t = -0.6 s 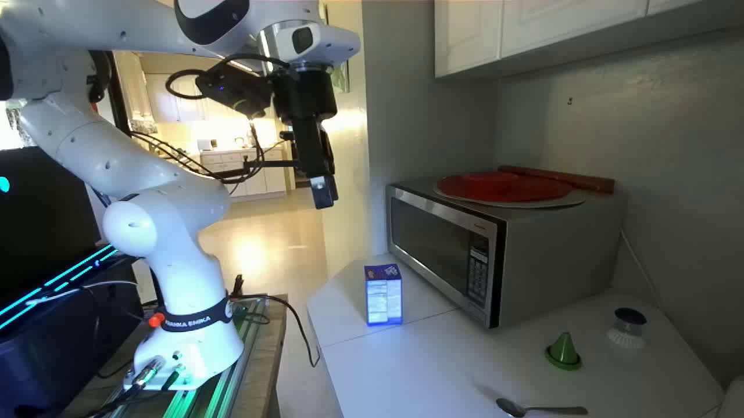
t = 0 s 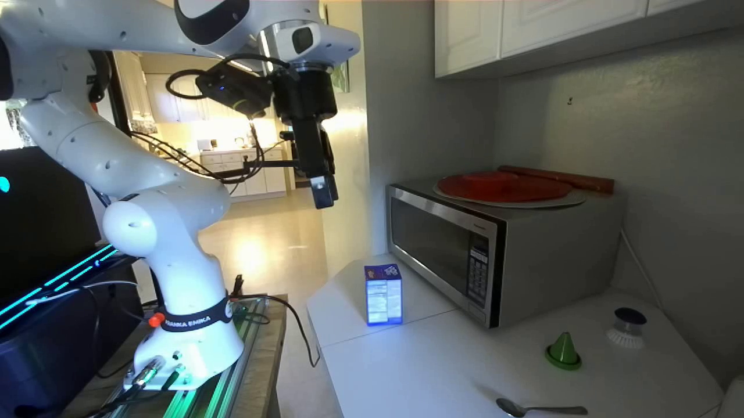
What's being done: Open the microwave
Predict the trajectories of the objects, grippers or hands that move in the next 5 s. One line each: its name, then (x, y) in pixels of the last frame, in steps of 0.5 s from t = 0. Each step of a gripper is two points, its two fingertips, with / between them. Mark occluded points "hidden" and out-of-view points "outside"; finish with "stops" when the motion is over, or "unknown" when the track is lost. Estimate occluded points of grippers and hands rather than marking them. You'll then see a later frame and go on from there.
gripper: (326, 206)/(333, 201) (372, 230)/(366, 221) (428, 269)/(408, 255) (446, 290)/(424, 273) (464, 302)/(441, 284) (465, 308)/(443, 291) (471, 310)/(449, 293) (463, 306)/(454, 299) (457, 310)/(457, 310) (464, 314)/(464, 314) (474, 318)/(474, 318)

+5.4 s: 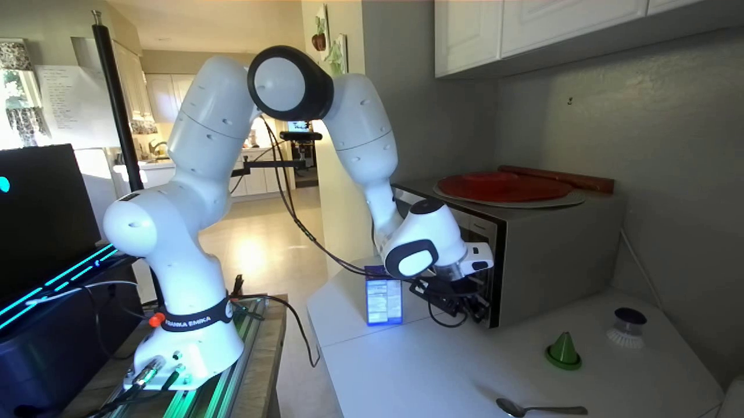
microwave door: (427, 238) (427, 238) (427, 238) (426, 238) (424, 239) (421, 240) (414, 242) (404, 244) stops
gripper: (478, 320)/(478, 319) (478, 320)/(478, 320) (479, 320)/(479, 319) (481, 319)/(481, 318) (482, 318)/(481, 318) (476, 313)/(473, 312) (454, 317)/(440, 307) (446, 320)/(425, 301) (449, 300)/(431, 281) (458, 255)/(441, 242) (442, 216)/(424, 207)

